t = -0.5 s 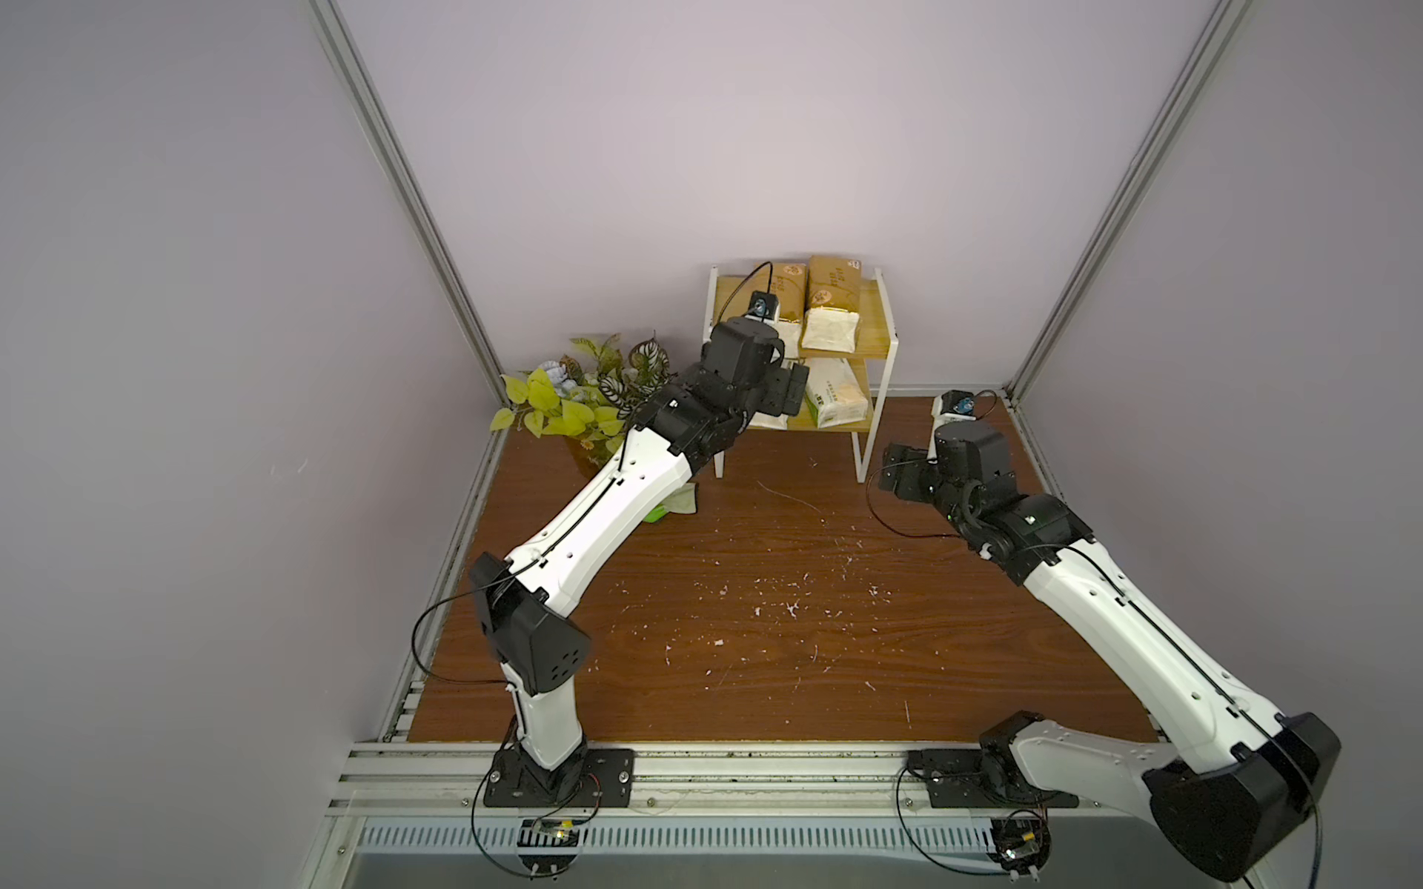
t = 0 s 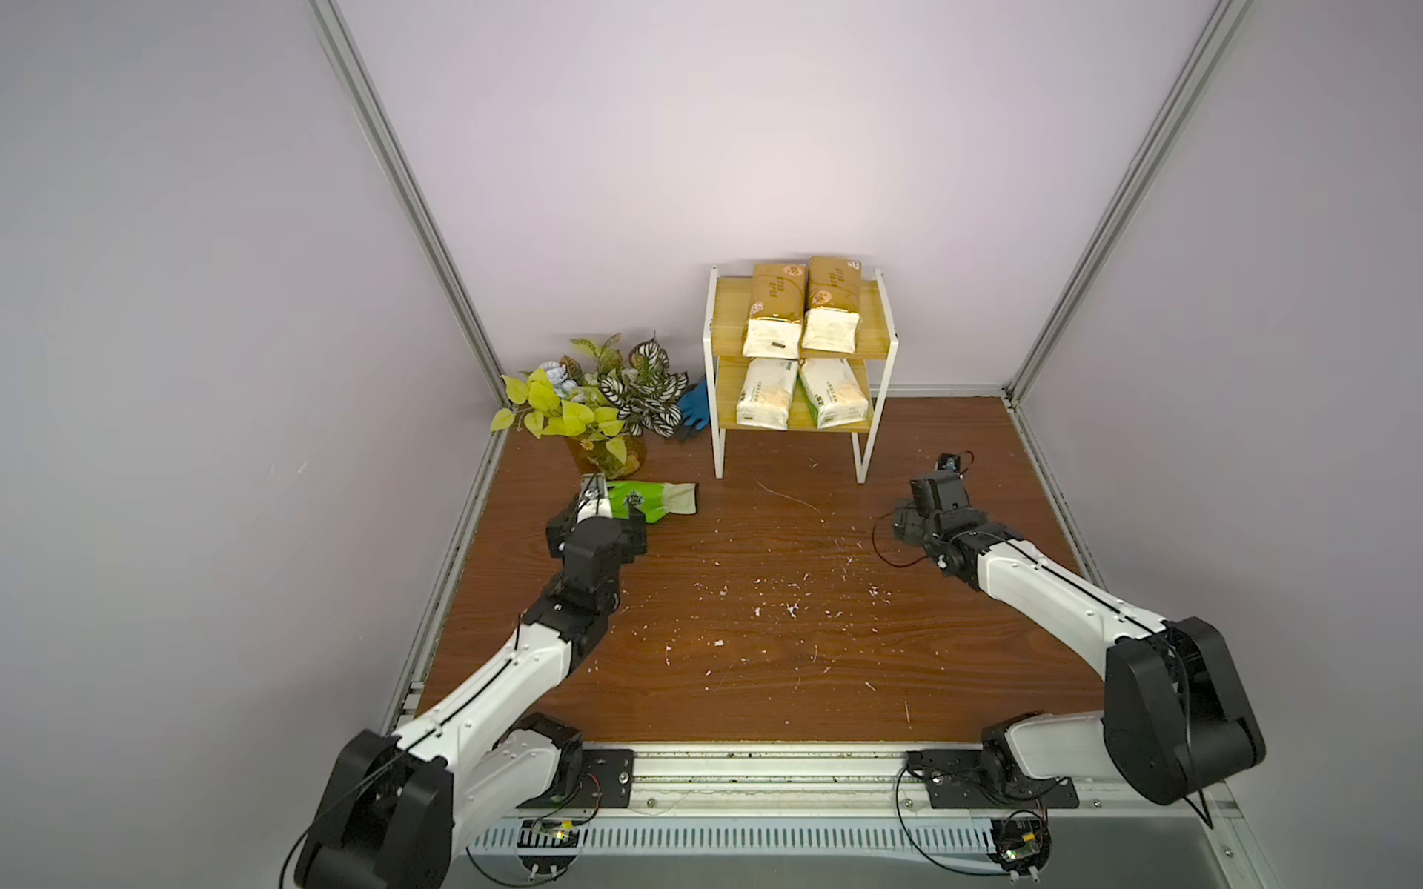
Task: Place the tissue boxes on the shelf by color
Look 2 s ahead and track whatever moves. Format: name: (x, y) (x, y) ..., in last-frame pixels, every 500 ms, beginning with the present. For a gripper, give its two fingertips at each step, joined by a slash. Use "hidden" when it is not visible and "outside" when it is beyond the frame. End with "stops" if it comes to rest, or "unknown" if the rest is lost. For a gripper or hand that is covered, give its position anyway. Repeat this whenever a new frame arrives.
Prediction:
robot's left gripper: (576, 510)/(634, 505) (556, 518)/(609, 510) stops
robot's right gripper: (908, 510)/(964, 519) (930, 519)/(984, 526) (941, 514)/(997, 525) (934, 514)/(990, 520) (931, 510)/(986, 515)

